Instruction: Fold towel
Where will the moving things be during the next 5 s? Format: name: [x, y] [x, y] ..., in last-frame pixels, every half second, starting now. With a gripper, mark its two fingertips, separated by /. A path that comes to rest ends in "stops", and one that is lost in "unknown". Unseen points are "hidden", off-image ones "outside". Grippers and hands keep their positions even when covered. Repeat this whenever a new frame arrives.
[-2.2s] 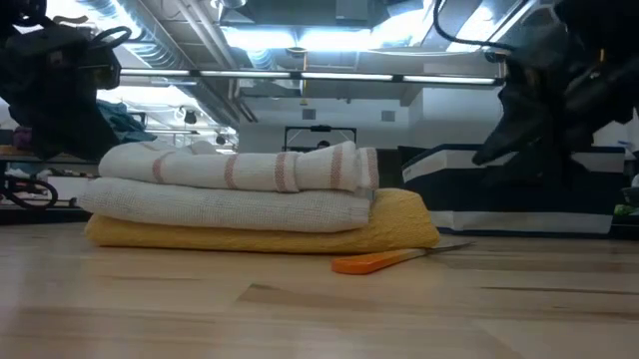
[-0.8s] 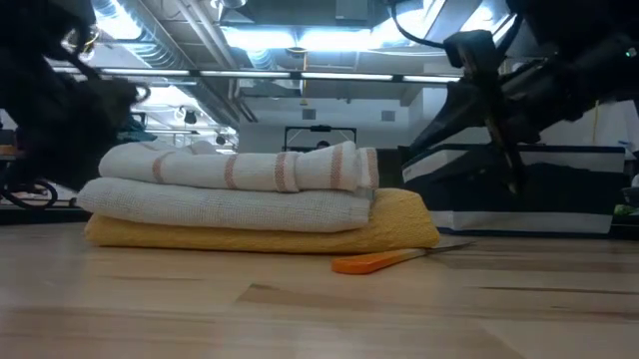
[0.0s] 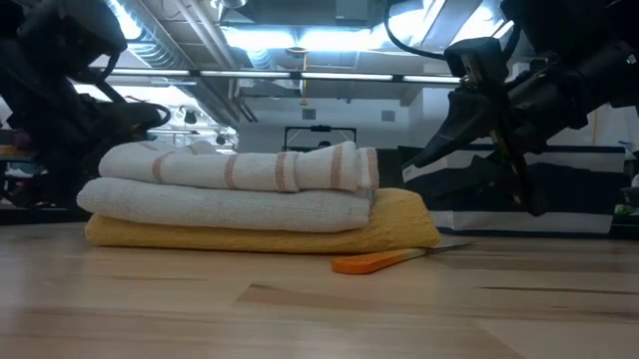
red-striped white towel: [240, 168] [247, 168] [259, 166] [264, 166] [267, 165] [255, 156] [247, 115] [240, 91] [242, 125] [251, 149] [257, 150]
white waffle towel: [225, 206] [232, 206] [245, 204] [251, 205] [254, 204] [238, 199] [230, 175] [231, 158] [229, 185] [234, 197] [240, 198]
yellow towel: [267, 226] [271, 226] [280, 227] [285, 227] [288, 227] [276, 224] [274, 208] [278, 198] [278, 215] [282, 226] [287, 226]
orange-handled knife: [395, 258] [397, 258] [401, 258] [405, 258] [409, 259] [410, 259] stops
robot's left gripper: [109, 242]/[128, 231] [134, 229]/[159, 205] [129, 223]/[155, 195] [132, 238]/[161, 212] [145, 234]/[173, 205] [167, 217]/[181, 199] [201, 171]/[202, 170] [222, 146]/[223, 146] [193, 188]/[197, 181] [151, 230]/[166, 216] [151, 230]/[165, 216]
robot's right gripper: [415, 170]/[430, 199] [415, 169]/[431, 199] [417, 170]/[434, 201] [411, 172]/[432, 200] [396, 209]/[420, 239] [350, 204]/[365, 226] [315, 163]/[319, 170] [287, 126]/[289, 129] [329, 181]/[343, 197] [385, 225]/[401, 237] [435, 186]/[452, 195]

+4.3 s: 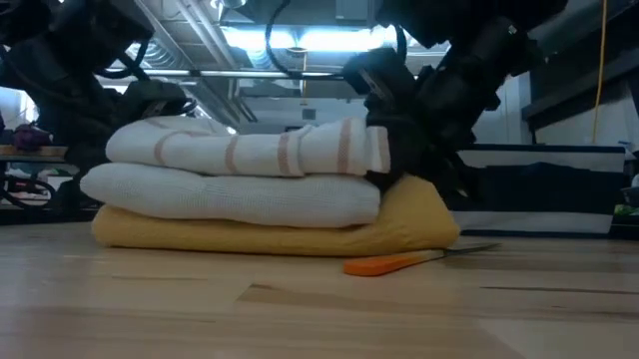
red-striped white towel: [249, 149] [254, 150] [260, 151] [264, 152] [265, 152] [265, 152] [265, 155] [270, 158] stops
white waffle towel: [232, 196] [238, 197] [244, 198] [248, 198] stops
yellow towel: [280, 225] [285, 226] [290, 226] stops
robot's left gripper: [154, 228]/[168, 214] [150, 230]/[165, 216] [155, 222]/[170, 205] [154, 221]/[168, 204] [129, 200]/[135, 180] [175, 61]/[174, 30] [197, 165]/[206, 144] [178, 241]/[191, 226] [183, 159]/[191, 138] [141, 166]/[148, 145] [117, 203]/[133, 174]
robot's right gripper: [362, 211]/[378, 225] [400, 184]/[415, 196] [435, 197]/[452, 205] [439, 184]/[456, 196] [401, 116]/[416, 136] [358, 95]/[371, 115] [367, 176]/[381, 189] [381, 244]/[397, 252] [414, 179]/[428, 190] [470, 188]/[481, 197] [476, 199]/[488, 208]

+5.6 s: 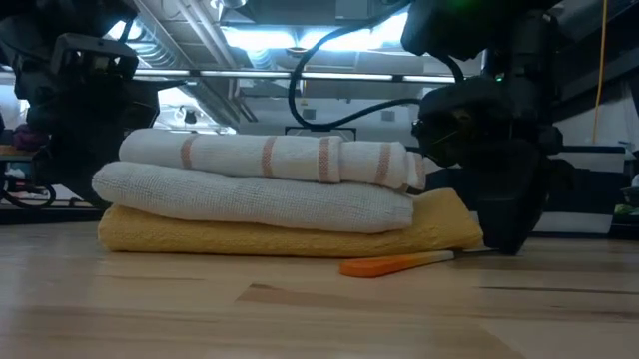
robot's left gripper: [101, 206]/[114, 176] [102, 206]/[115, 176] [103, 207]/[114, 177] [103, 207]/[114, 177] [103, 206]/[114, 177] [103, 206]/[114, 177] [103, 206]/[114, 177] [112, 206]/[120, 178] [125, 206]/[145, 179] [126, 205]/[151, 173] [130, 228]/[156, 193]
robot's right gripper: [500, 256]/[514, 262] [479, 232]/[492, 239] [436, 215]/[451, 225] [444, 229]/[457, 233] [407, 210]/[419, 219] [408, 213]/[436, 230] [396, 205]/[425, 226] [407, 196]/[436, 228] [412, 189]/[440, 220] [425, 166]/[454, 196] [421, 189]/[452, 222]

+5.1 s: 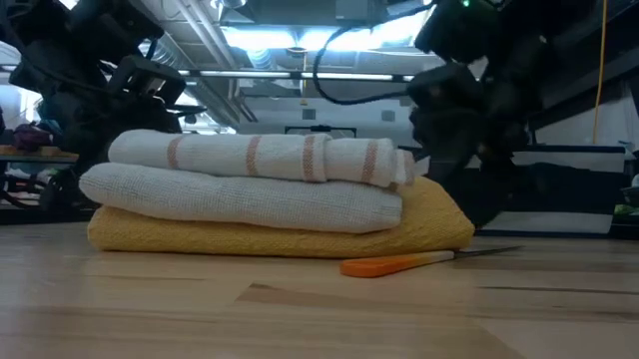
red-striped white towel: [260, 158] [261, 158] [268, 158] [276, 158] [280, 157] [286, 144] [299, 102] [276, 134] [256, 143] [255, 143] [242, 138]
white waffle towel: [241, 199] [242, 199] [249, 199] [257, 200] [262, 200] [271, 194] [282, 176] [255, 199] [235, 199] [231, 197] [216, 195]
yellow towel: [284, 227] [284, 227] [290, 228] [296, 229] [298, 228] [296, 220] [293, 209] [290, 226] [279, 230] [275, 232] [260, 232]
robot's left gripper: [129, 228]/[156, 194] [135, 228]/[164, 195] [143, 241]/[175, 210] [162, 248]/[194, 214] [175, 242]/[202, 212] [210, 205]/[212, 202] [249, 154]/[250, 151] [203, 201]/[208, 193] [142, 242]/[160, 218] [109, 253]/[137, 225] [88, 255]/[115, 227]
robot's right gripper: [431, 204]/[464, 235] [416, 213]/[451, 253] [397, 218]/[432, 257] [390, 213]/[424, 253] [385, 210]/[414, 245] [366, 203]/[368, 207] [331, 152]/[332, 157] [369, 202]/[373, 209] [373, 204]/[389, 229] [391, 224]/[411, 250] [392, 225]/[413, 251]

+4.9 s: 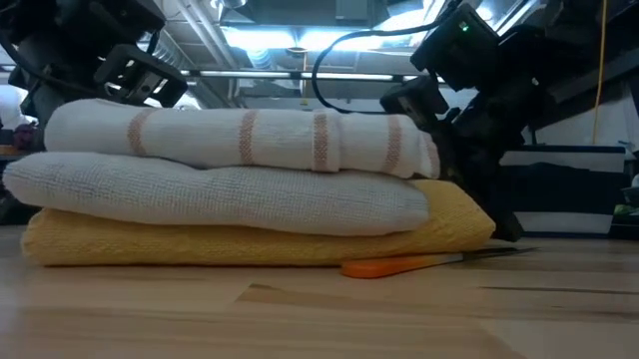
red-striped white towel: [243, 139] [240, 138] [185, 136] [205, 135] [221, 98] [238, 62] [252, 43] [234, 109] [210, 134] [202, 135] [229, 135]
white waffle towel: [218, 195] [212, 193] [160, 192] [178, 193] [192, 169] [206, 144] [227, 123] [208, 181] [186, 196] [179, 196] [206, 196]
yellow towel: [261, 232] [259, 232] [212, 231] [225, 232] [229, 221] [233, 209] [242, 195] [249, 219] [251, 230] [250, 230] [272, 233]
orange-handled knife: [425, 262] [425, 262] [425, 262] [426, 262] [433, 264] [440, 266] [442, 266] [442, 266] [442, 266] [442, 266] [449, 266]
robot's left gripper: [80, 256]/[109, 227] [82, 245]/[107, 215] [45, 246]/[68, 218] [82, 254]/[109, 226] [102, 251]/[124, 226] [173, 179]/[176, 173] [222, 143]/[225, 138] [164, 188]/[174, 173] [75, 245]/[88, 233] [62, 250]/[70, 238] outside/[1, 240]
robot's right gripper: [391, 224]/[412, 250] [393, 225]/[414, 251] [395, 226]/[415, 252] [386, 222]/[406, 250] [340, 224]/[352, 243] [321, 190]/[322, 192] [297, 158]/[297, 160] [341, 191]/[344, 196] [402, 234]/[406, 239] [404, 235]/[408, 240] [423, 241]/[427, 245]

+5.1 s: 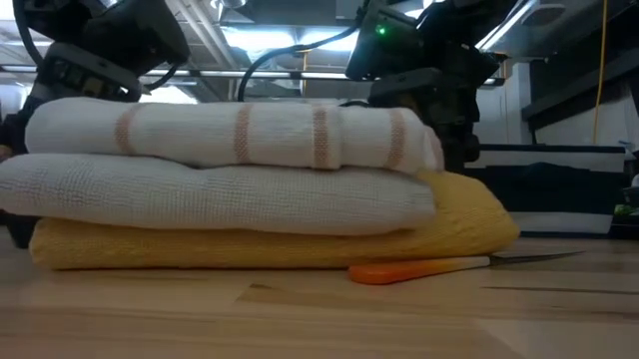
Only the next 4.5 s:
red-striped white towel: [236, 135] [235, 136] [237, 140] [263, 142] [278, 122] [309, 92] [342, 61] [370, 35] [397, 18] [429, 11]
white waffle towel: [214, 195] [213, 195] [221, 197] [254, 194] [271, 177] [304, 146] [341, 112] [372, 79] [400, 58] [431, 47]
yellow towel: [278, 233] [274, 234] [276, 232] [294, 222] [297, 207] [319, 178] [346, 146] [370, 116] [396, 91] [424, 80]
robot's left gripper: outside outside [83, 247]/[103, 230] [147, 257]/[161, 247] [224, 222]/[235, 210] [262, 181]/[263, 180] [301, 145]/[301, 145] [343, 99]/[343, 99] [381, 76]/[381, 76] [411, 59]/[411, 59]
robot's right gripper: [421, 241]/[425, 246] [410, 243]/[415, 247] [387, 233]/[392, 238] [384, 241]/[389, 244] [329, 212]/[330, 213] [321, 203]/[322, 204] [353, 162]/[353, 163] [384, 113]/[384, 113] [409, 87]/[409, 87] [431, 74]/[431, 74]

